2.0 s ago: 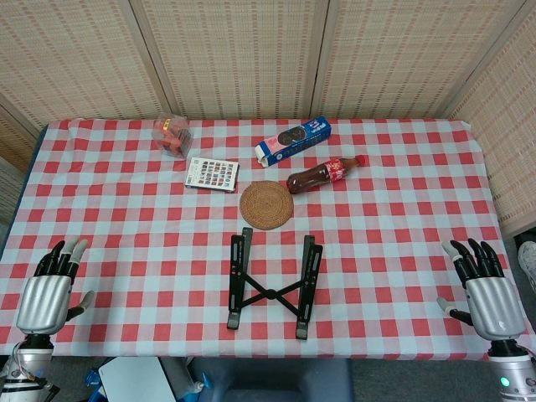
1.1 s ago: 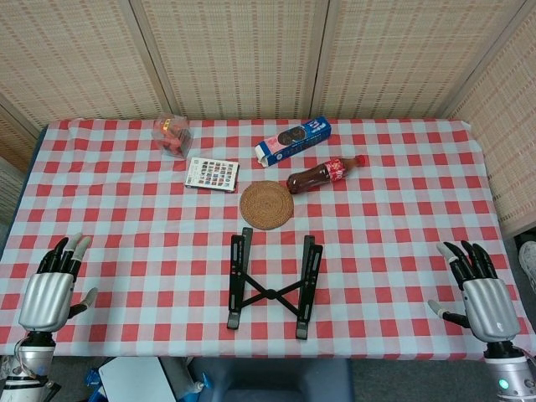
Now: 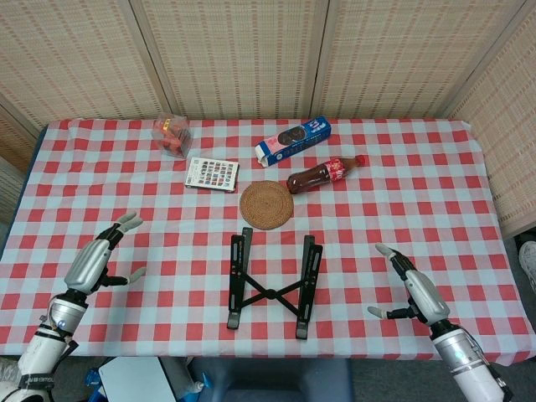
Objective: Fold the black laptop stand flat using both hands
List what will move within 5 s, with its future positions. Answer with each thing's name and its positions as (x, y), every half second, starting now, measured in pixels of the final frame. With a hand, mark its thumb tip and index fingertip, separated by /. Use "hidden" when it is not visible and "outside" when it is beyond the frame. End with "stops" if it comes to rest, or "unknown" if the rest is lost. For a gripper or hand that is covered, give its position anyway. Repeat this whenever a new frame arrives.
black folding laptop stand: (273, 283) (273, 283) (273, 283) (259, 283) (250, 284) (250, 285) stops
left robot hand: (144, 269)/(141, 220) (171, 229)/(186, 210) (193, 223)/(211, 212) (182, 219)/(198, 209) (181, 234)/(203, 226) (196, 257)/(224, 253) (189, 286)/(223, 279) (187, 306)/(221, 296) (188, 309)/(221, 299) (190, 310)/(222, 300) (192, 315)/(221, 300)
right robot hand: (369, 309)/(377, 245) (334, 308)/(338, 246) (307, 301)/(312, 240) (285, 295)/(289, 236) (283, 301)/(283, 240) (297, 317)/(291, 249) (304, 338)/(291, 266) (301, 344)/(287, 273) (292, 354)/(277, 285) (290, 363)/(275, 296) (290, 366)/(275, 298)

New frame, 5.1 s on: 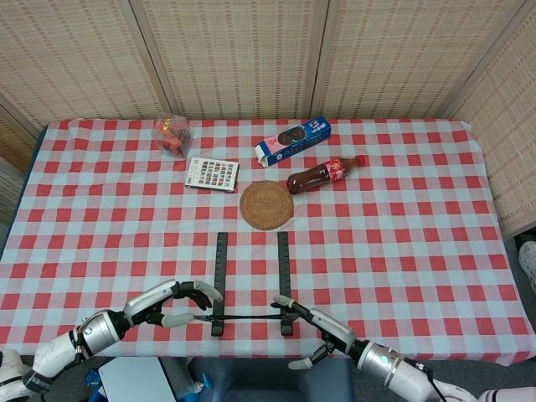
left robot hand: (193, 317)/(221, 301) (193, 331)/(214, 290) (201, 327)/(219, 296) (210, 325)/(221, 303) (212, 327)/(219, 308) (217, 324)/(217, 312) (220, 322)/(218, 311) (223, 321)/(221, 311) (222, 321)/(219, 312) (221, 320)/(221, 309) (218, 322)/(216, 308)
right robot hand: (290, 366)/(275, 298) (298, 350)/(283, 277) (306, 331)/(295, 258) (309, 330)/(299, 258) (310, 330)/(300, 258) (312, 330)/(303, 258) (312, 330)/(304, 259) (314, 331)/(306, 261) (313, 332)/(304, 263) stops

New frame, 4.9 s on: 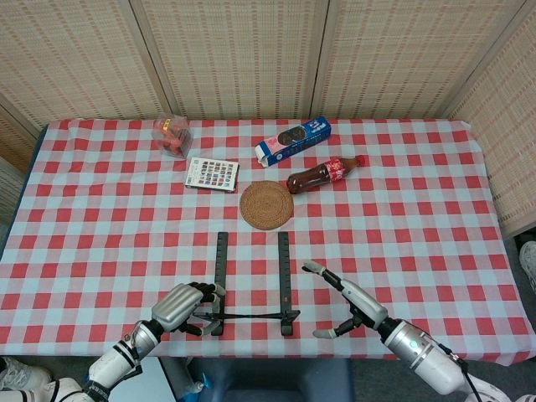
left robot hand: (219, 322)/(216, 308) (214, 322)/(215, 307) (216, 323)/(217, 311) (215, 323)/(215, 313) (214, 322)/(210, 314) (214, 322)/(209, 314) (214, 322)/(209, 314) (214, 322)/(209, 314) (214, 322)/(209, 313) (211, 321)/(218, 289) (201, 313)/(211, 270)
right robot hand: (314, 333)/(304, 265) (316, 337)/(305, 269) (312, 331)/(301, 284) (305, 325)/(294, 287) (301, 324)/(290, 288) (297, 327)/(289, 299) (291, 324)/(287, 309) (289, 324)/(287, 312) (288, 323)/(288, 313) (283, 321)/(275, 284) (279, 304)/(274, 247)

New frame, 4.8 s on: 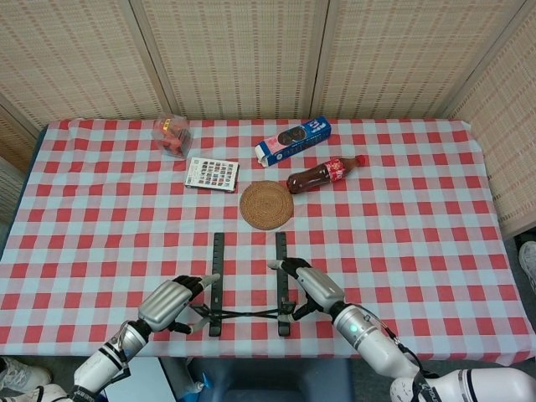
left robot hand: (208, 319)/(219, 276) (192, 304)/(200, 260) (180, 274)/(197, 233) (187, 263)/(211, 224) (199, 264)/(225, 227) (203, 265)/(227, 228) (203, 266)/(227, 228) (205, 269)/(228, 230) (206, 271)/(232, 231) (211, 273)/(237, 232) (214, 273)/(240, 233)
right robot hand: (279, 317)/(269, 264) (278, 285)/(282, 222) (289, 282)/(275, 223) (292, 292)/(262, 247) (293, 299)/(258, 265) (293, 301)/(258, 269) (290, 301)/(255, 272) (288, 300)/(250, 271) (284, 299)/(246, 269) (275, 297)/(238, 269) (265, 296)/(228, 268)

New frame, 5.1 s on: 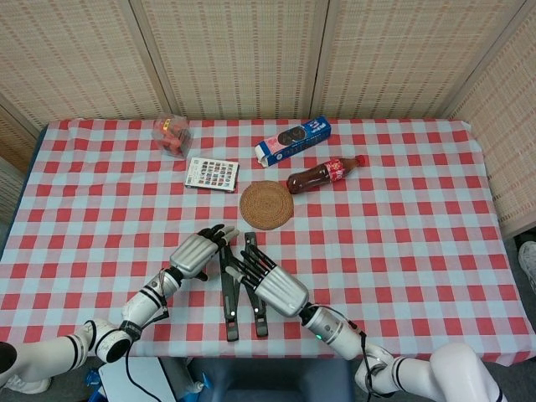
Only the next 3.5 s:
left robot hand: (212, 273)/(238, 232) (180, 255)/(197, 210) (172, 255)/(185, 210) (166, 257)/(178, 210) (165, 258)/(176, 211) (163, 256)/(175, 209) (136, 256)/(140, 206) (110, 257)/(107, 205)
right robot hand: (264, 296)/(227, 269) (264, 295)/(227, 275) (261, 297)/(219, 288) (260, 300)/(217, 298) (259, 300)/(222, 300) (256, 297)/(217, 292) (297, 276)/(264, 249) (340, 257)/(317, 211)

